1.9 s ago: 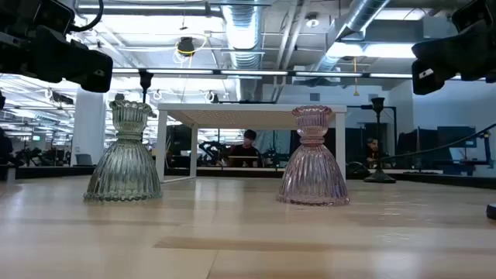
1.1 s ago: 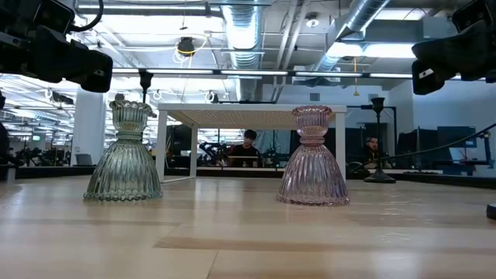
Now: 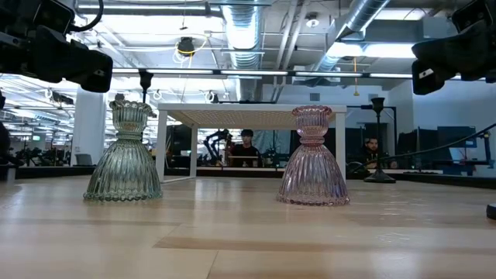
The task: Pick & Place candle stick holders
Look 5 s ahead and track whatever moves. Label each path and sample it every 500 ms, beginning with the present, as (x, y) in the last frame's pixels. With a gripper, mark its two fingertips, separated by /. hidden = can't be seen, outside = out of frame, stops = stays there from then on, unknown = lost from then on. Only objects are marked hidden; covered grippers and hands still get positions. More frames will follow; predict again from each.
left gripper: (107, 82)/(102, 82) (107, 82)/(102, 82) (107, 82)/(102, 82) (107, 82)/(102, 82) (107, 82)/(102, 82) (107, 81)/(103, 81) (130, 88)/(126, 88) (135, 94)/(118, 95) (135, 93)/(100, 95) (142, 98)/(106, 100) (152, 105)/(120, 107)

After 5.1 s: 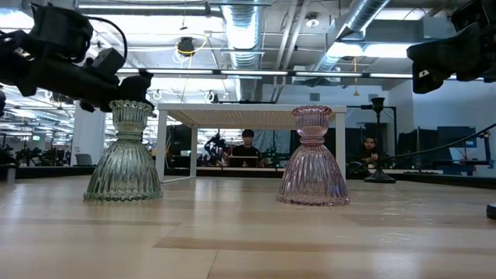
black metal candlestick holder: (142, 129) (142, 129) (143, 128) (154, 94) (189, 52) (215, 62) (217, 69) stops
left gripper: (154, 107)/(122, 109) (147, 110)/(138, 110) (146, 109)/(141, 109) (160, 80)/(154, 80) (194, 39)/(187, 39) (222, 53)/(213, 53) (224, 63)/(215, 64) (225, 69)/(214, 71) (221, 55)/(203, 59) (206, 40)/(185, 45) (205, 28)/(184, 30)

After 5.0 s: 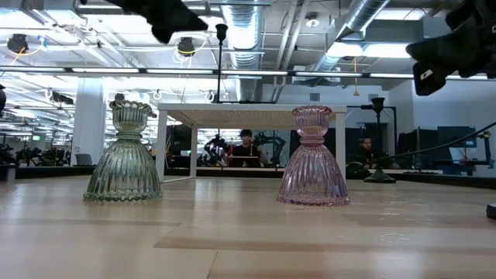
left gripper: (208, 27)/(186, 29) (174, 35)/(151, 39) (145, 44)/(121, 49) (148, 56)/(126, 59) (156, 55)/(134, 59) (160, 51)/(139, 55) (161, 49)/(141, 54) (162, 49)/(143, 53) (163, 52)/(158, 55) stops
right gripper: (406, 50)/(419, 61) (402, 57)/(419, 68) (398, 64)/(419, 75) (398, 65)/(419, 76) (397, 67)/(419, 77) (409, 84)/(430, 93) (398, 87)/(430, 92) (397, 101)/(430, 104) (384, 118)/(416, 118) (370, 129)/(399, 130) (364, 135)/(390, 136)

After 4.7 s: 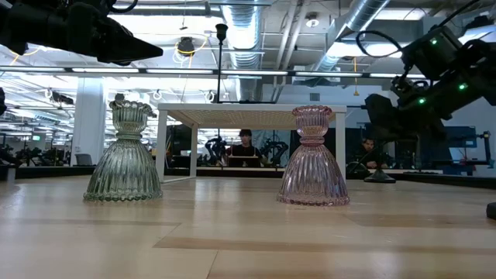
black metal candlestick holder: (379, 140) (379, 140) (379, 140) (379, 140) (376, 135) (360, 106) (344, 77) (321, 55) (270, 60) (261, 69) (255, 75)
right gripper: (363, 135)/(391, 136) (365, 135)/(389, 136) (367, 136)/(387, 136) (371, 137)/(384, 137) (370, 132)/(379, 132) (354, 103)/(363, 103) (338, 75)/(347, 75) (314, 53)/(324, 52) (260, 53)/(272, 54) (250, 62)/(263, 63) (243, 73)/(256, 74)

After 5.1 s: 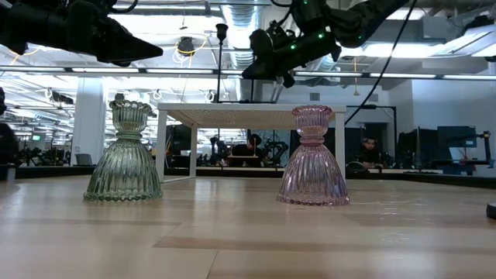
left gripper: (164, 52)/(160, 53) (164, 52)/(160, 53) (164, 52)/(160, 53) (164, 52)/(160, 53) (164, 52)/(160, 53) (164, 55)/(160, 56) (165, 62)/(161, 64) (167, 70)/(163, 71) (168, 74)/(164, 76) stops
right gripper: (242, 75)/(255, 76) (248, 78)/(260, 78) (247, 75)/(262, 77) (256, 64)/(271, 69) (296, 44)/(303, 51) (348, 31)/(352, 40) (390, 27)/(397, 38) (432, 24)/(443, 36) (459, 26)/(474, 40) (463, 34)/(482, 51) (460, 31)/(481, 48)

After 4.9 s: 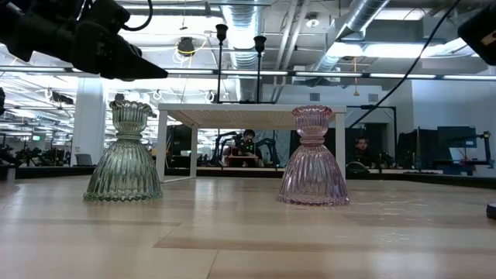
black metal candlestick holder: (493, 211) (493, 175) (493, 139) (451, 95) (347, 40) (310, 51) (294, 60) (294, 72) stops
right gripper: (460, 33)/(482, 51) (459, 22)/(477, 36) (457, 12)/(471, 21) (456, 6)/(468, 12) outside (304, 21)/(316, 22) (288, 47)/(296, 48) (288, 62)/(296, 64) (289, 63)/(299, 64) (299, 52)/(311, 53) (324, 22)/(338, 24)

